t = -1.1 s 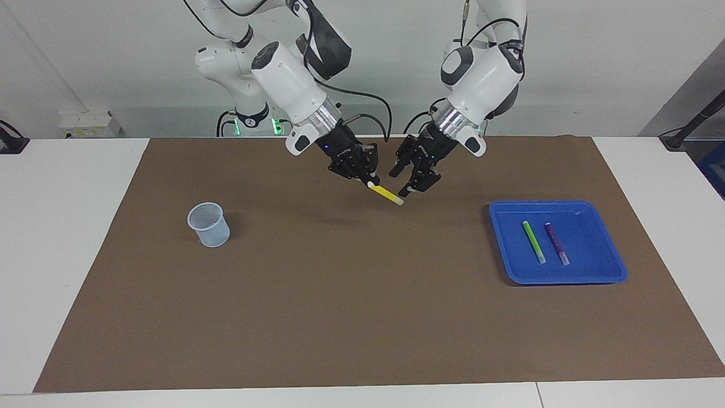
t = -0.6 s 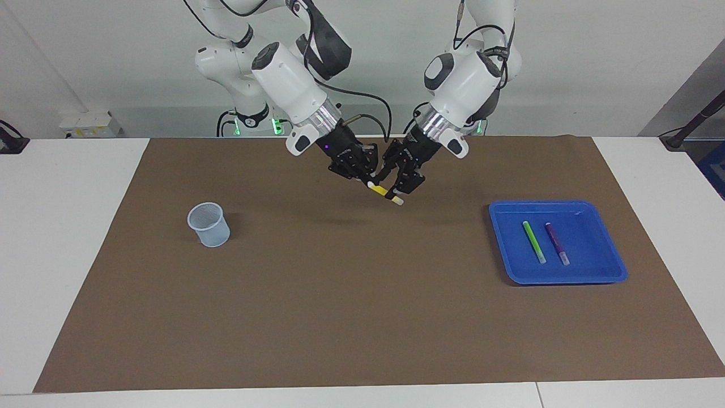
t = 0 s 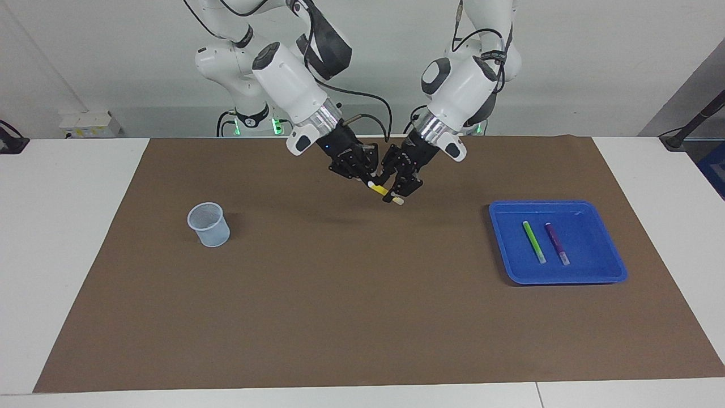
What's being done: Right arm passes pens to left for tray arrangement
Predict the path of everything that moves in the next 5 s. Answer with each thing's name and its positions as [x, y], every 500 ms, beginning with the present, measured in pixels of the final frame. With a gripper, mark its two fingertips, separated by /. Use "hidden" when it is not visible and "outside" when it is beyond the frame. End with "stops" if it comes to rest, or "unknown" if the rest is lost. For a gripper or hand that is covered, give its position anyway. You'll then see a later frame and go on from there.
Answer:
yellow pen: [385, 193] [386, 194] [386, 193] [400, 193] [459, 188] [511, 190] [562, 200] [577, 220] [581, 235] [579, 240] [578, 240]
robot's left gripper: [383, 199]/[379, 192] [382, 198]/[380, 194] [383, 198]/[381, 194] [403, 196]/[404, 192] [462, 189]/[464, 187] [519, 189]/[524, 188] [559, 197]/[565, 197] [573, 216]/[579, 216] [577, 232]/[583, 231] [573, 239]/[579, 238] [566, 241]/[587, 239]
robot's right gripper: [372, 185]/[378, 183] [372, 185]/[378, 183] [361, 185]/[383, 178] [307, 186]/[340, 179] [243, 192]/[277, 188] [212, 187]/[250, 184] [200, 194]/[238, 191] [203, 187]/[241, 183] [203, 186]/[241, 183] [194, 157]/[235, 153] [173, 161]/[214, 160]

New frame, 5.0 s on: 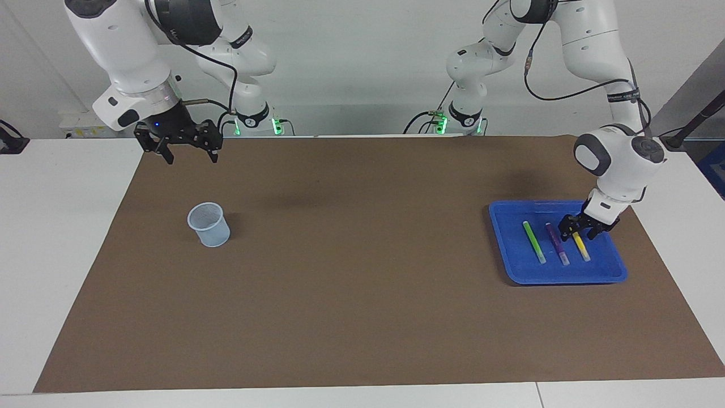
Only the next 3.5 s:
robot's left gripper: [565, 241]/[588, 239] [576, 237]/[607, 235] [586, 225]/[619, 222] [562, 209]/[597, 205] [557, 169]/[595, 165] [542, 152]/[580, 148] stops

